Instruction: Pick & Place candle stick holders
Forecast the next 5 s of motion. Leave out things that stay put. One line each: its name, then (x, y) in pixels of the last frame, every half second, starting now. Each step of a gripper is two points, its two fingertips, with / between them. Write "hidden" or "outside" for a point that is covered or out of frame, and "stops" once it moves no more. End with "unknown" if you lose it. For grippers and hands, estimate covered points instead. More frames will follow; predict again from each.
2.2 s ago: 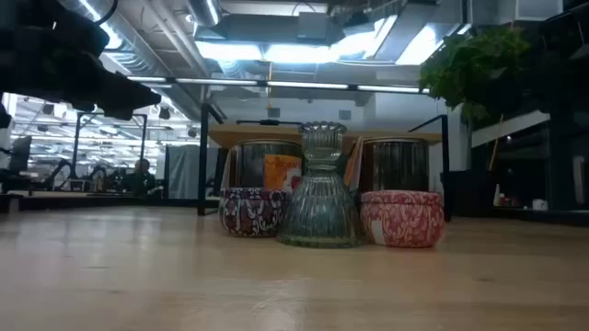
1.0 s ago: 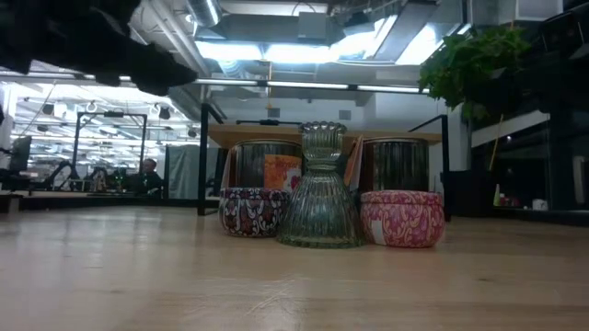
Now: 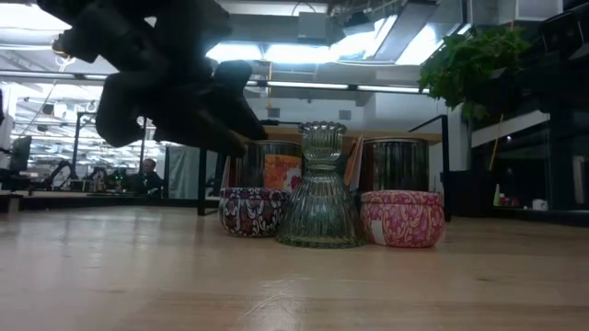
ribbed glass candle jar with orange label: (268, 183) (268, 183) (260, 183) (260, 150) (259, 118) (264, 82) (275, 46) (262, 81) (255, 95) (248, 108) (246, 111)
robot's left gripper: (263, 141)/(242, 155) (257, 151)/(246, 157) (251, 156)/(250, 157) (243, 151)/(243, 151) (243, 109)/(243, 109) (244, 31)/(244, 31) (271, 17)/(271, 17) (267, 58)/(267, 58) (260, 93)/(260, 93) (256, 98)/(257, 98) (259, 82)/(262, 81)

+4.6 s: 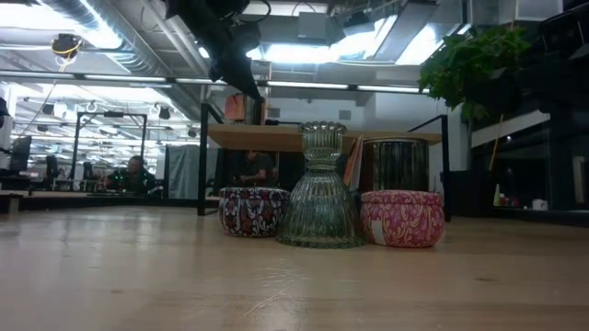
dark floral candle tin: (254, 211) (254, 211) (254, 211) (254, 211) (254, 211) (254, 211) (257, 211) (259, 211) (251, 211) (250, 125) (281, 72)
robot's left gripper: (256, 99)/(257, 98) (260, 74)/(263, 72) (277, 31)/(275, 26) outside (257, 125)/(230, 123) (257, 175)/(219, 171) (265, 208)/(226, 214) (267, 213)/(228, 220) (254, 209)/(217, 213) (248, 141)/(214, 133) (281, 79)/(273, 74)

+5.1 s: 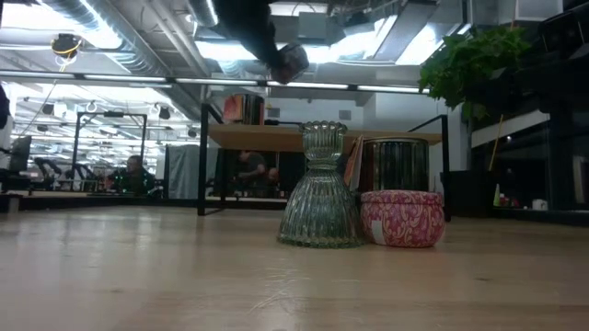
dark floral candle tin: (289, 63) (315, 89) (311, 111) (309, 116) (306, 120) (306, 125) stops
robot's left gripper: (284, 74)/(281, 70) (306, 96)/(311, 94) (303, 118)/(312, 118) (295, 125)/(305, 122) (296, 129)/(306, 127) (295, 131)/(304, 131) (294, 127)/(303, 127) (298, 94)/(300, 103) (299, 71)/(302, 84) (288, 90)/(294, 99) (301, 88)/(311, 99)

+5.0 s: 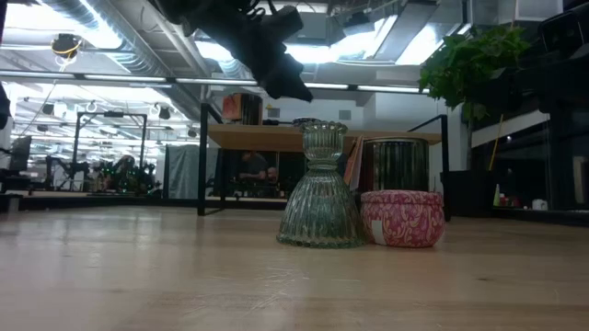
robot's left gripper: (301, 88)/(311, 99) (304, 95)/(312, 106) (309, 116)/(311, 121) (308, 126)/(308, 126) (307, 126)/(307, 126) (312, 115)/(312, 115) (301, 68)/(301, 68) (260, 70)/(260, 70) (246, 94)/(243, 95) (241, 127)/(238, 128) (224, 149)/(221, 149)

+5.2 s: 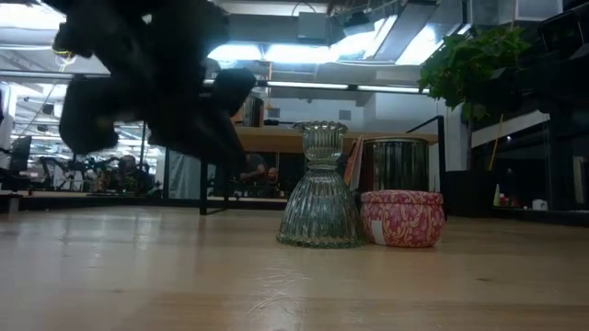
blue patterned candle tin: hidden hidden hidden hidden (299, 208) (275, 208) (264, 208) (265, 208) (266, 208) (265, 208) (264, 159)
robot's left gripper: (241, 167)/(236, 169) (280, 163)/(258, 182) (309, 151)/(288, 170) (343, 167)/(323, 188) (330, 183)/(310, 203) (314, 197)/(293, 218) (278, 151)/(272, 161) (275, 185)/(269, 189) (262, 215)/(253, 225) (267, 216)/(259, 225) (269, 184)/(255, 186)

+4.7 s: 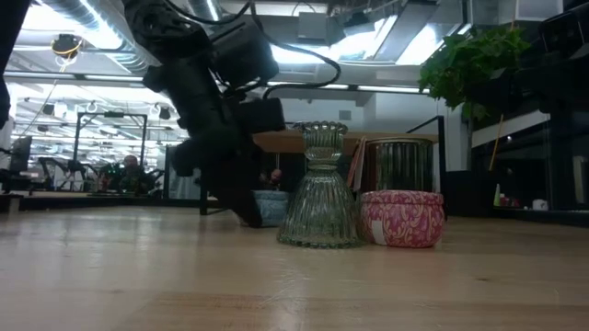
blue patterned candle tin: (264, 208) (265, 116) (289, 59) (315, 70) (315, 108) (309, 119) (306, 123) (306, 123) (306, 124) stops
robot's left gripper: (264, 217)/(253, 224) (275, 135)/(263, 129) (302, 53)/(297, 40) (326, 83)/(333, 77) (308, 123)/(322, 121) (305, 125)/(318, 123) (301, 123)/(316, 124) (309, 104)/(322, 110) (302, 101)/(305, 106) (298, 121)/(298, 121) (302, 122)/(302, 122)

